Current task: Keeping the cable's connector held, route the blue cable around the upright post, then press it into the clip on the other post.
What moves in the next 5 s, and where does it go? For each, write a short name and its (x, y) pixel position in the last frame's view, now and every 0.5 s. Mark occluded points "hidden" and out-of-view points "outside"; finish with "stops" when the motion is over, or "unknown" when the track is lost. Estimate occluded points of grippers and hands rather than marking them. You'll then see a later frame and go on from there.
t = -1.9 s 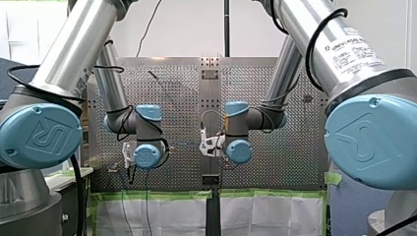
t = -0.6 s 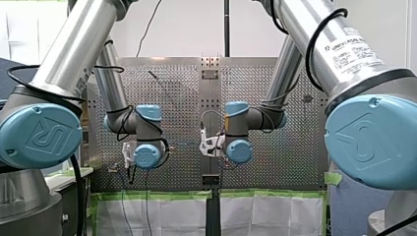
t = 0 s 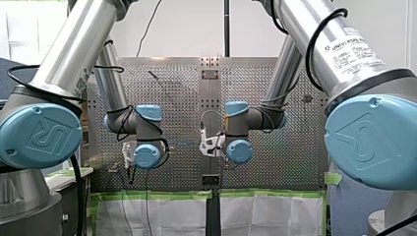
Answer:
blue cable with connector: (149, 168) (149, 168) (149, 168) (149, 168) (149, 168) (146, 170) (144, 171) (143, 172) (142, 171) (144, 168) (148, 159)
robot's left gripper: (164, 144) (164, 144) (164, 144) (164, 144) (164, 144) (164, 143) (164, 143) (162, 150) (161, 149) (161, 139) (163, 118)
robot's right gripper: (224, 139) (224, 139) (224, 139) (224, 139) (224, 139) (225, 141) (228, 156) (228, 156) (229, 157) (228, 141) (219, 114)

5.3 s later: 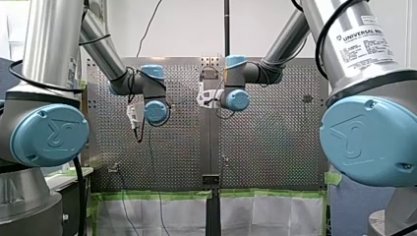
blue cable with connector: (151, 153) (149, 143) (141, 139) (134, 135) (128, 133) (119, 132) (114, 135) (124, 142) (139, 151) (148, 156) (151, 156)
robot's left gripper: (163, 105) (158, 81) (152, 59) (149, 51) (142, 51) (134, 59) (137, 64) (141, 78) (144, 86) (144, 86) (141, 89)
robot's right gripper: (215, 96) (210, 87) (206, 78) (203, 68) (200, 60) (198, 63) (196, 68) (197, 80) (195, 97) (194, 107) (194, 112)

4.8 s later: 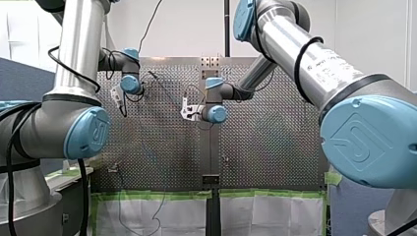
blue cable with connector: (150, 156) (152, 155) (154, 153) (155, 151) (156, 149) (157, 147) (160, 148) (161, 149) (162, 146) (162, 142) (162, 140)
robot's left gripper: (141, 88) (143, 96) stops
robot's right gripper: (194, 111) (195, 117) (196, 136) (201, 162) (206, 184) (212, 205) (227, 232) (240, 232) (245, 219) (250, 202) (253, 191)

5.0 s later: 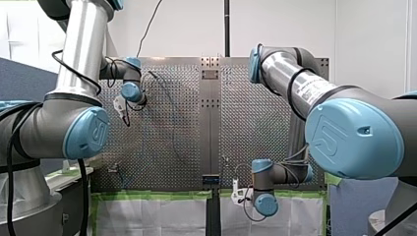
robot's left gripper: (144, 99) (144, 99) (144, 104) (144, 107) (140, 111) (141, 112) (142, 115) (143, 128) (146, 132) (147, 136) (147, 140)
robot's right gripper: (253, 191) (256, 183) (256, 171) (254, 164) (254, 164) stops

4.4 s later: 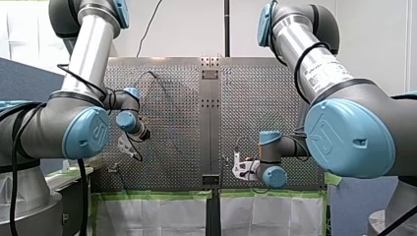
robot's left gripper: (147, 135) (148, 139) (145, 144) (147, 135) (147, 130) (146, 131) (140, 134) (135, 124) (129, 100) (132, 75) (140, 67)

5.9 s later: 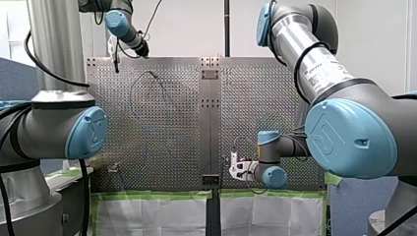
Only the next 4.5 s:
robot's left gripper: (148, 51) (147, 48) (150, 53) (149, 59) (149, 62) (148, 63) (149, 62) (160, 67) (167, 71) (178, 81)

